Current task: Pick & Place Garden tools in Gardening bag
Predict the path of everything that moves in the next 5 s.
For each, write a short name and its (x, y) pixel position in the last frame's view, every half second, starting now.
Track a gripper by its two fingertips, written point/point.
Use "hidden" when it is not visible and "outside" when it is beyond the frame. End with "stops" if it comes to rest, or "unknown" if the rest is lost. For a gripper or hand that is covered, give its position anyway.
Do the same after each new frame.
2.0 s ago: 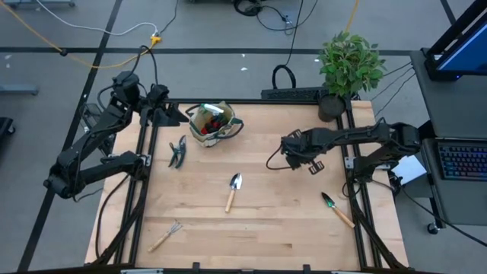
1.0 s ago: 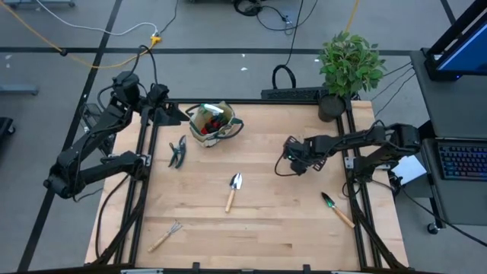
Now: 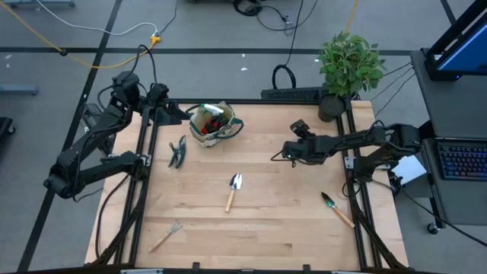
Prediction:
wooden-handled hand rake: hidden hidden hidden hidden hidden hidden hidden hidden (254, 114) (247, 125) (241, 136)
robot's left gripper: (189, 119)/(180, 122) (189, 118)/(180, 123) (189, 119)/(180, 123) (189, 119)/(180, 123) (189, 119)/(180, 123) (189, 119)/(180, 123) (192, 118)/(184, 122) (198, 118)/(190, 124) (203, 120)/(196, 124) (207, 117)/(202, 116) (223, 125)/(220, 119)
robot's right gripper: (307, 129)/(303, 123) (318, 143)/(319, 135) (316, 155)/(321, 146) (315, 156)/(321, 147) (316, 161)/(323, 152) (314, 161)/(320, 156) (312, 158)/(314, 156) (285, 136)/(287, 134) (263, 116)/(264, 113) (255, 112)/(256, 109) (250, 123)/(250, 120)

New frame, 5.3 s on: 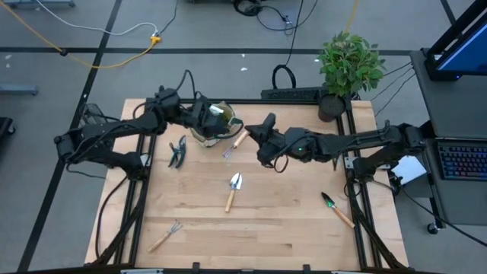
wooden-handled hand rake: (237, 143) (232, 149) (230, 150) (230, 150) (229, 151) (228, 147) (227, 134) (216, 118) (207, 109) stops
robot's left gripper: (229, 131)/(227, 124) (234, 146)/(234, 138) (239, 148)/(239, 139) (239, 144)/(239, 142) (239, 145)/(239, 143) (238, 143)/(237, 142) (235, 133)/(235, 132) (221, 107)/(221, 107) (204, 96)/(206, 97) (206, 99)/(208, 101) (206, 99)/(208, 101)
robot's right gripper: (245, 130)/(245, 127) (239, 131)/(239, 129) (239, 132)/(239, 130) (238, 135)/(238, 133) (238, 136)/(237, 134) (239, 134)/(238, 130) (250, 120)/(250, 115) (258, 114)/(260, 109) stops

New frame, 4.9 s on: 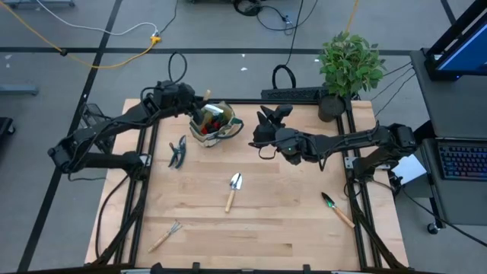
wooden-handled hand rake: (203, 106) (206, 110) (207, 113) (207, 117) stops
robot's left gripper: (206, 99)/(208, 101) (208, 102)/(211, 104) (208, 102)/(212, 107) (204, 98)/(209, 104) (188, 123)/(192, 129) (181, 162)/(184, 167) (170, 189)/(173, 194) (157, 203)/(162, 210) (152, 216)/(156, 223) (155, 233)/(159, 240) (157, 236)/(162, 243)
robot's right gripper: (258, 111)/(261, 106) (258, 111)/(261, 106) (258, 111)/(261, 106) (258, 111)/(261, 106) (258, 111)/(261, 106) (258, 111)/(261, 106) (258, 111)/(261, 106) (259, 119)/(262, 113) (259, 144)/(260, 138) stops

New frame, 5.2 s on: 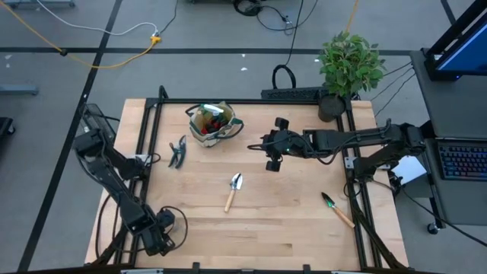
wooden-handled hand rake: (165, 237) (165, 237) (168, 233) (182, 214) (204, 184) (224, 161) (232, 158) (233, 153) (234, 155) (237, 156) (238, 155)
robot's left gripper: (157, 236)/(163, 243) (159, 238)/(163, 244) (161, 239)/(162, 242) (178, 224)/(180, 225) (203, 192)/(204, 192) (225, 168)/(226, 167) (234, 166)/(234, 164) (234, 161)/(234, 159) (234, 164)/(234, 162) (238, 163)/(238, 161) (238, 162)/(239, 159)
robot's right gripper: (259, 145)/(260, 139) (259, 145)/(260, 139) (258, 144)/(259, 138) (243, 160)/(242, 153) (237, 170)/(235, 163) (235, 166)/(234, 158) (234, 161)/(233, 152) (236, 160)/(235, 152) (234, 156)/(233, 148) (228, 158)/(227, 151) (229, 154)/(228, 151)

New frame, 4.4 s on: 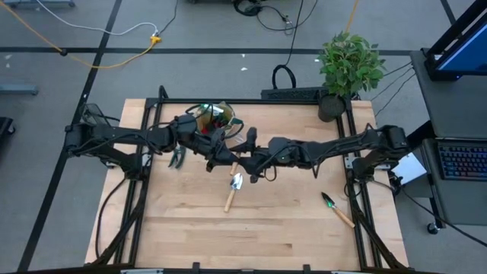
wooden-handled hand rake: (237, 156) (238, 155) (238, 155) (239, 155) (239, 155) (239, 155) (237, 147) (236, 140) (234, 133) stops
robot's left gripper: (238, 163)/(238, 161) (238, 163)/(239, 161) (238, 159)/(239, 156) (238, 153)/(238, 150) (237, 142)/(236, 141) (233, 132)/(229, 134) (229, 138)/(224, 142) (233, 133)/(228, 138) (235, 128)/(231, 135) (237, 121)/(234, 128) (238, 119)/(235, 125)
robot's right gripper: (228, 158)/(228, 150) (229, 154)/(228, 151) (230, 150)/(230, 148) (230, 150)/(231, 148) (231, 150)/(232, 148) (231, 155)/(232, 153) (226, 157)/(226, 154) (224, 145)/(224, 143) (224, 137)/(225, 135) (225, 134)/(225, 133) (225, 133)/(225, 131)

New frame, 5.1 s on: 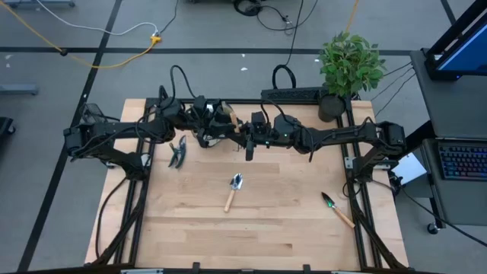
wooden-handled hand rake: (235, 130) (235, 130) (235, 127) (231, 124) (215, 117) (202, 112) (203, 113) (205, 116) (206, 120) stops
robot's left gripper: (238, 120)/(235, 126) (238, 119)/(236, 124) (238, 120)/(237, 123) (231, 112)/(231, 115) (217, 107)/(218, 109) (202, 103)/(203, 105) (207, 100)/(209, 102) (205, 107)/(207, 110) (206, 112)/(207, 114) (203, 109)/(209, 116) (193, 118)/(197, 127)
robot's right gripper: (225, 133)/(225, 131) (225, 132)/(226, 130) (225, 133)/(226, 131) (228, 137)/(231, 130) (230, 130)/(234, 123) stops

